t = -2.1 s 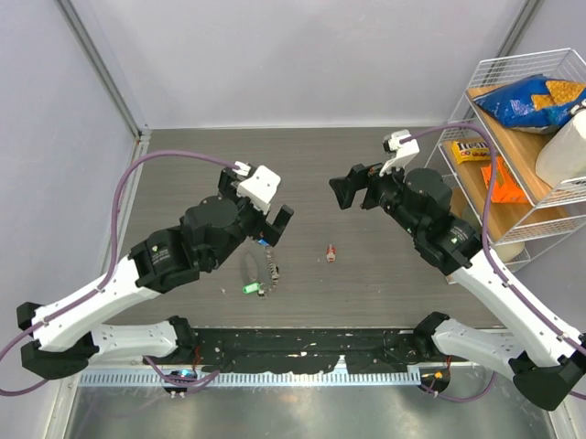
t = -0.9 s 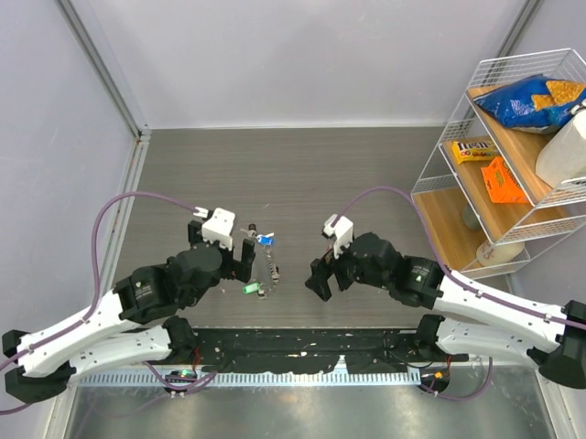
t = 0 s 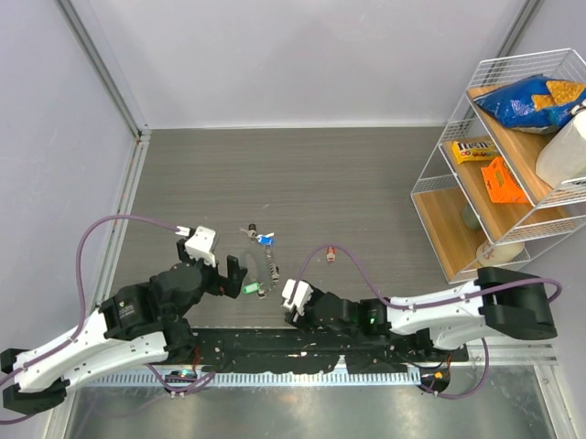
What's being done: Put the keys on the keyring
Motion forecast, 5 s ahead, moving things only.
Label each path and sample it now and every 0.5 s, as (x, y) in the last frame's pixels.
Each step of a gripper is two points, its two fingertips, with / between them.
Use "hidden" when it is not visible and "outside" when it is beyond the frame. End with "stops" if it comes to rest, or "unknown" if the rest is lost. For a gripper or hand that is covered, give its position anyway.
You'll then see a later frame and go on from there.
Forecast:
large metal keyring with tagged keys: (261, 265) (261, 265) (261, 265) (261, 265) (261, 265) (261, 265) (261, 265) (261, 266) (263, 277) (269, 294) (280, 310)
robot's left gripper: (215, 257)/(247, 268) (213, 258)/(245, 270) (217, 256)/(248, 270) (219, 256)/(250, 270) (220, 256)/(251, 271) (220, 256)/(250, 272) (220, 256)/(251, 272) (220, 256)/(251, 272) (229, 260)/(257, 278) (245, 268)/(265, 293) (258, 276)/(270, 309)
robot's right gripper: (287, 312)/(295, 294) (279, 308)/(283, 296) (277, 304)/(281, 293) (275, 300)/(279, 290) (274, 290)/(278, 283) (273, 293)/(276, 287) (270, 293)/(273, 287) (272, 289)/(272, 289) (268, 295)/(268, 295) (278, 305)/(278, 305) (287, 308)/(287, 308)

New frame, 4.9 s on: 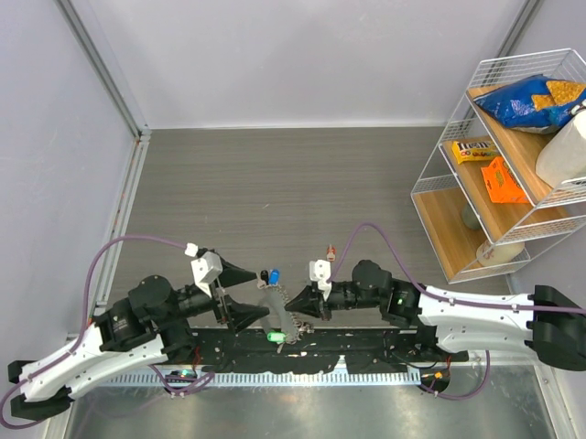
robot's right gripper: (286, 307)/(286, 307) (296, 314)/(300, 295) (299, 309)/(312, 281) (298, 352)/(308, 322) (301, 339)/(316, 314) (303, 348)/(316, 324) (296, 350)/(310, 326) (301, 342)/(316, 320) (297, 339)/(312, 318) (299, 333)/(305, 324) (302, 327)/(302, 326)

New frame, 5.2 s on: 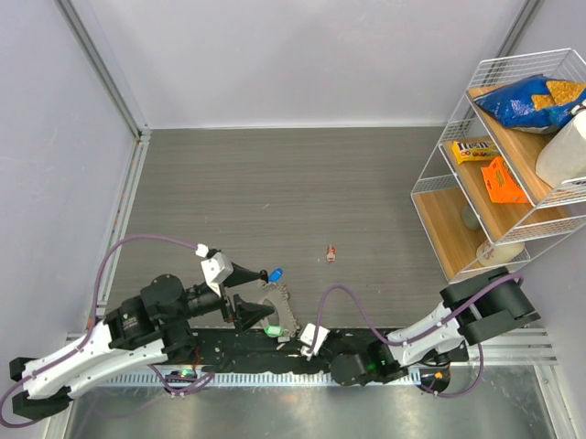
large metal keyring with tagged keys: (278, 309) (293, 313) (292, 326) (289, 332) (281, 328) (277, 327) (277, 325) (280, 323) (283, 323) (287, 321) (288, 317)
robot's left gripper: (261, 276)/(274, 307) (260, 277)/(272, 310) (268, 283)/(272, 321) (279, 294)/(274, 334) (284, 297)/(278, 333) (286, 302)/(282, 327) (287, 307)/(286, 317) (288, 311)/(288, 311) (289, 308)/(289, 309) (288, 303)/(288, 304) (286, 302)/(286, 302)
robot's right gripper: (301, 328)/(301, 328) (303, 318)/(303, 318) (299, 318)/(299, 318) (296, 323)/(296, 323) (290, 321)/(290, 321) (288, 317)/(288, 317) (289, 317)/(289, 317) (292, 314)/(292, 314) (294, 313)/(294, 313) (299, 314)/(299, 308) (303, 314)/(304, 299)

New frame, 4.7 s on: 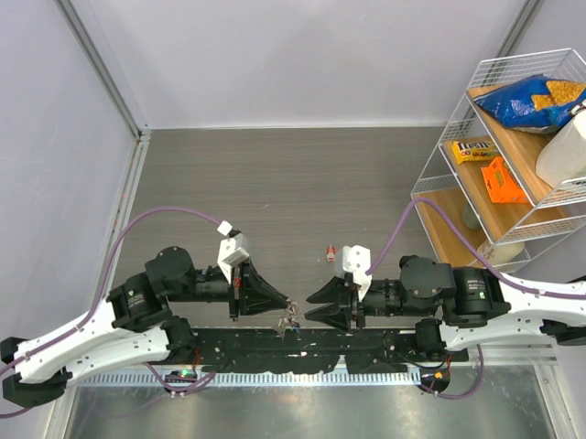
large metal keyring with tagged keys: (289, 319) (287, 316) (284, 316) (279, 317) (273, 320) (274, 319) (271, 319) (274, 319) (293, 332) (289, 334) (281, 335)
robot's left gripper: (287, 302)/(287, 302) (284, 302)/(284, 302) (282, 302)/(282, 302) (280, 301)/(280, 302) (277, 301)/(277, 301) (276, 301)/(276, 301) (274, 300)/(274, 300) (273, 299)/(273, 300) (273, 280)/(277, 310) (277, 281)/(275, 318) (282, 296)/(275, 325)
robot's right gripper: (305, 315)/(307, 301) (298, 315)/(299, 301) (293, 316)/(295, 304) (289, 315)/(291, 304) (281, 315)/(284, 307) (279, 307)/(281, 302) (275, 308)/(275, 306) (277, 308)/(277, 308) (291, 311)/(291, 311) (291, 320)/(291, 320) (281, 321)/(281, 320)

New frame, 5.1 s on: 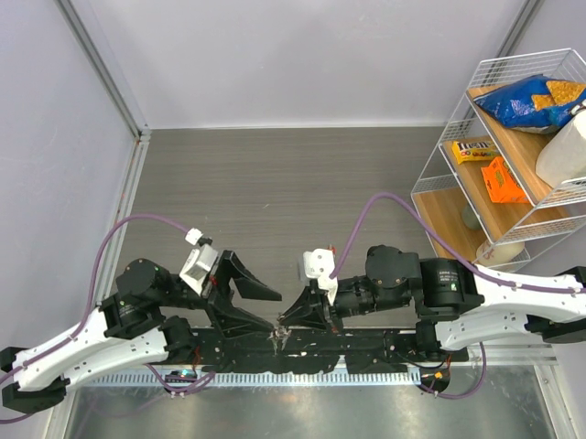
large metal keyring with tagged keys: (280, 335) (278, 333) (279, 333) (278, 327) (278, 309) (274, 300) (272, 284) (270, 289) (269, 281) (274, 277) (274, 273)
robot's left gripper: (281, 298)/(275, 325) (282, 308)/(279, 319) (281, 311)/(280, 316) (282, 302)/(279, 315) (270, 277)/(268, 313) (270, 262)/(277, 295) (274, 260)/(285, 293) (266, 254)/(279, 286) (268, 250)/(281, 280) (276, 263)/(279, 269) (276, 262)/(279, 269)
robot's right gripper: (281, 320)/(281, 320) (277, 317)/(277, 317) (277, 316)/(277, 315) (278, 312)/(278, 312) (281, 291)/(281, 291) (274, 281)/(274, 280) (273, 267)/(273, 267) (270, 269)/(270, 269) (267, 272)/(267, 272) (268, 266)/(269, 266) (268, 269)/(270, 266)

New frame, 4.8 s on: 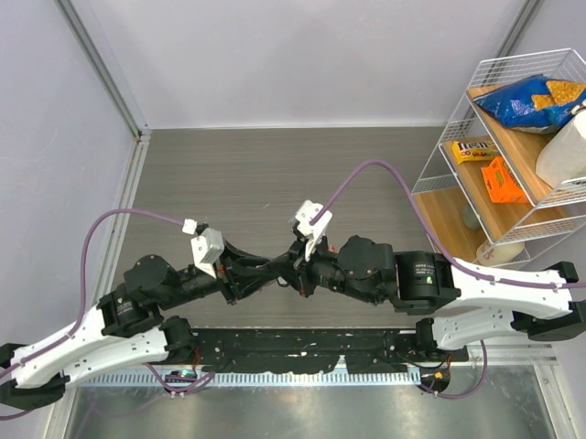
large metal keyring with tagged keys: (275, 276) (271, 265) (272, 270) (274, 295) (275, 309) stops
robot's left gripper: (276, 261)/(279, 269) (273, 254)/(276, 261) (274, 259)/(277, 267) (274, 290)/(275, 299) (272, 307)/(271, 317) (273, 306)/(271, 315) (273, 305)/(271, 315) (273, 304)/(271, 314) (272, 301)/(270, 311) stops
robot's right gripper: (269, 266)/(269, 266) (268, 286)/(272, 277) (279, 275)/(285, 264) (288, 294)/(292, 272) (288, 326)/(286, 299) (279, 331)/(276, 300) (265, 327)/(262, 300) (263, 323)/(262, 303) (262, 322)/(261, 302) (265, 326)/(263, 301) (266, 329)/(264, 303)

